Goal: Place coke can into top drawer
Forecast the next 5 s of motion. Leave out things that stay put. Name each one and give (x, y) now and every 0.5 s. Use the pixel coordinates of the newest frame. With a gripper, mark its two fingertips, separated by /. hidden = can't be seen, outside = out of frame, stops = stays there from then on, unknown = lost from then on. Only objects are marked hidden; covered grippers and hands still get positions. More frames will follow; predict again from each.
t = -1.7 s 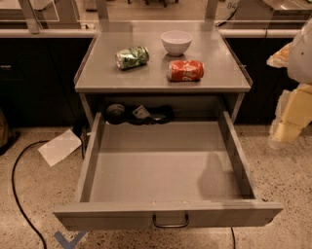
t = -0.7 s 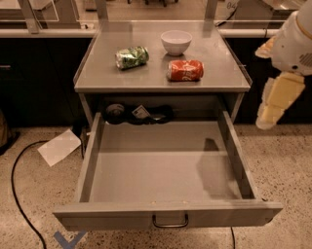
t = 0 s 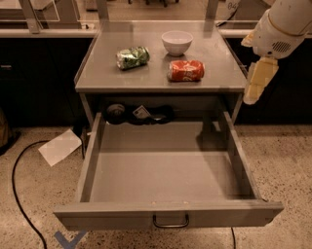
robot gripper with yellow fingers: (242, 43)/(249, 101) (238, 41)/(245, 96) (229, 39)/(237, 91) (216, 35)/(227, 86) (199, 28)/(214, 78) (191, 27)/(203, 76) (188, 31)/(198, 78) (185, 37)/(195, 81) (184, 42)/(193, 85) (183, 48)/(191, 88) (180, 53)/(188, 92)

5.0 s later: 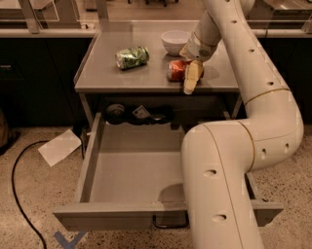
red coke can: (186, 71) (186, 71) (186, 68) (187, 65) (190, 49) (199, 30) (195, 44) (190, 63) (190, 67) (188, 93) (184, 120)
robot gripper with yellow fingers: (180, 53)/(188, 92) (178, 59)/(184, 89) (178, 58)/(182, 84) (179, 55)/(182, 79) (182, 39)/(184, 63) (190, 19)/(190, 47) (187, 31)/(185, 61) (183, 49)/(180, 80) (183, 53)/(180, 83) (181, 79)/(178, 109) (178, 106)/(176, 135)

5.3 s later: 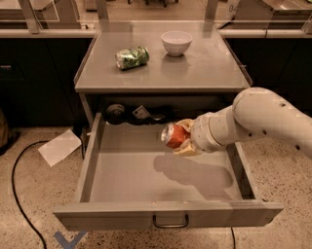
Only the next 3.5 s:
red coke can: (181, 138) (178, 142) (172, 148) (164, 156) (161, 159) (161, 159) (160, 160) (160, 163)
robot gripper with yellow fingers: (175, 124)/(174, 152) (173, 129)/(172, 157) (168, 136)/(166, 162) (160, 144)/(157, 169) (158, 147)/(155, 171) (158, 147)/(154, 171) (157, 148)/(154, 172) (156, 150)/(153, 178)

